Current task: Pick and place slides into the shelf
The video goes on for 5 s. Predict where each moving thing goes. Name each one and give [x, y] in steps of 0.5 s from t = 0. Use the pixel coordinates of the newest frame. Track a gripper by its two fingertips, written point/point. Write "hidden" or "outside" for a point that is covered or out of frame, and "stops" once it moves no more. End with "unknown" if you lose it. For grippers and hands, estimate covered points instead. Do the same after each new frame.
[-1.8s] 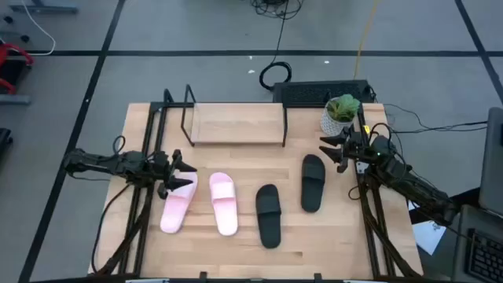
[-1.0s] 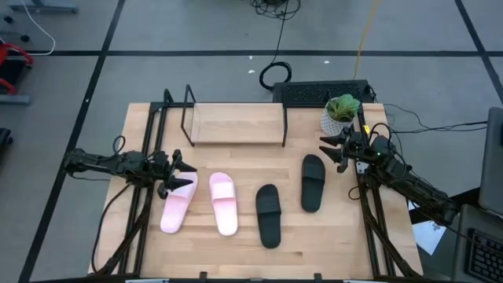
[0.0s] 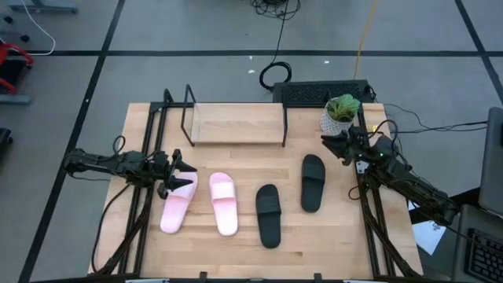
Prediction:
robot's left gripper: [197, 172]/[193, 183] [196, 159]/[195, 169] [180, 146]/[172, 153] [173, 142]/[166, 152] [179, 186]/[181, 197] [164, 209]/[168, 222] [168, 208]/[170, 221] [166, 195]/[169, 206] [170, 186]/[173, 196] [177, 184]/[180, 194] [181, 186]/[183, 196]
robot's right gripper: [321, 142]/[321, 137] [371, 123]/[365, 116] [377, 118]/[371, 110] [387, 118]/[379, 106] [356, 117]/[347, 105] [353, 116]/[344, 104] stops

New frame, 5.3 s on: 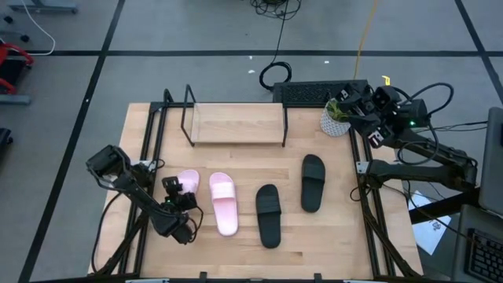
pink slide sandal: [182, 200] [182, 197] [182, 194] [198, 156] [214, 118] [211, 115] [203, 120] stops
robot's left gripper: [180, 183]/[182, 191] [177, 186]/[177, 187] [181, 177]/[181, 177] [218, 114]/[218, 114] [218, 97]/[218, 97] [215, 100]/[215, 100] [203, 107]/[203, 107] [201, 103]/[201, 103] [203, 105]/[203, 105] stops
robot's right gripper: [349, 116]/[339, 104] [336, 114]/[327, 103] [334, 112]/[326, 102] [333, 112]/[325, 102] [332, 112]/[324, 102] [326, 113]/[318, 104] [325, 105]/[319, 96] stops

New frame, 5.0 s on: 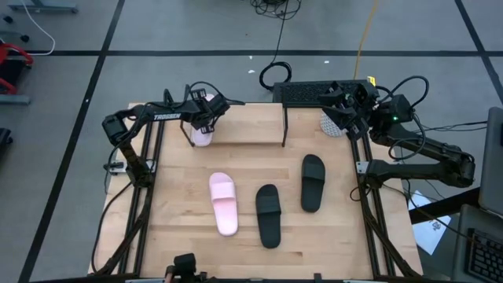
robot's left gripper: [203, 106]/[203, 109] [204, 106]/[204, 112] [203, 106]/[204, 116] [202, 105]/[204, 116] [207, 135]/[207, 147] [213, 193]/[213, 206] [217, 205]/[219, 218] [222, 197]/[225, 210] [222, 193]/[225, 206] [222, 194]/[225, 206] [225, 187]/[228, 198]
robot's right gripper: [325, 107]/[319, 97] [325, 107]/[319, 97] [321, 106]/[315, 97] [316, 106]/[311, 97] [316, 101]/[311, 92] [316, 99]/[311, 91] [318, 114]/[309, 107] [319, 119]/[310, 112] stops

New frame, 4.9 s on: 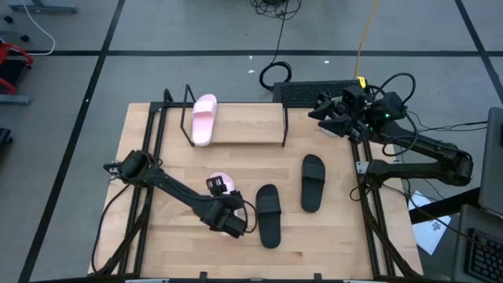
pink slide sandal: [224, 203] [224, 203] [224, 203] [224, 202] [228, 196] [237, 144] [236, 112] [232, 117] [229, 119] stops
robot's left gripper: [224, 188]/[227, 200] [223, 192]/[226, 204] [219, 188]/[222, 199] [216, 183]/[219, 193] [222, 185]/[222, 185] [228, 123]/[228, 123] [235, 94]/[235, 94] [231, 106]/[231, 106] [226, 103]/[226, 103] stops
robot's right gripper: [320, 122]/[310, 114] [320, 124]/[311, 116] [320, 124]/[311, 116] [320, 124]/[311, 116] [319, 124]/[310, 115] [318, 119]/[309, 111] [317, 116]/[309, 108] [315, 113]/[308, 105] [313, 109]/[307, 101] stops

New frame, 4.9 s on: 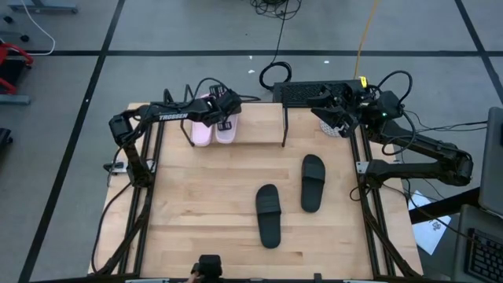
robot's left gripper: [225, 103]/[225, 103] [226, 104]/[226, 104] [223, 109]/[223, 109] [223, 108]/[224, 110] [223, 106]/[224, 112] [223, 103]/[226, 113] [224, 110]/[228, 122] [234, 149]/[237, 165] [239, 170]/[244, 184] [231, 174]/[236, 187] [229, 178]/[233, 191]
robot's right gripper: [312, 108]/[307, 100] [312, 108]/[307, 100] [311, 108]/[306, 100] [311, 108]/[306, 100] [311, 108]/[306, 100] [311, 108]/[306, 100] [311, 108]/[306, 100] [312, 112]/[306, 104] [338, 171]/[323, 161] [337, 233]/[321, 221] [307, 229]/[296, 214]

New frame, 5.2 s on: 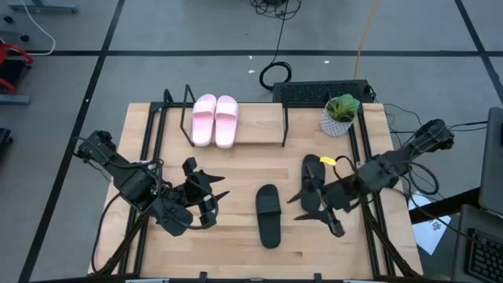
black slide sandal: [269, 215] [269, 215] [269, 215] [269, 215] [269, 215] [269, 215] [269, 215] [268, 213] [266, 210] [264, 208] [263, 206]
robot's left gripper: [225, 179]/[230, 192] [218, 175]/[223, 187] [217, 174]/[221, 186] [216, 168]/[221, 180] [216, 168]/[221, 179] [216, 169]/[221, 181] [216, 169]/[220, 181] [216, 169]/[220, 181] [216, 169]/[220, 181] [216, 169]/[220, 181] [202, 162]/[206, 174]
robot's right gripper: [294, 218]/[289, 203] [290, 213]/[287, 201] [303, 200]/[302, 189] [292, 217]/[289, 206] [281, 220]/[279, 209] [273, 217]/[271, 206] [272, 217]/[271, 207] [271, 210]/[270, 200] [270, 204]/[270, 194] [269, 199]/[269, 198] [253, 167]/[253, 166]

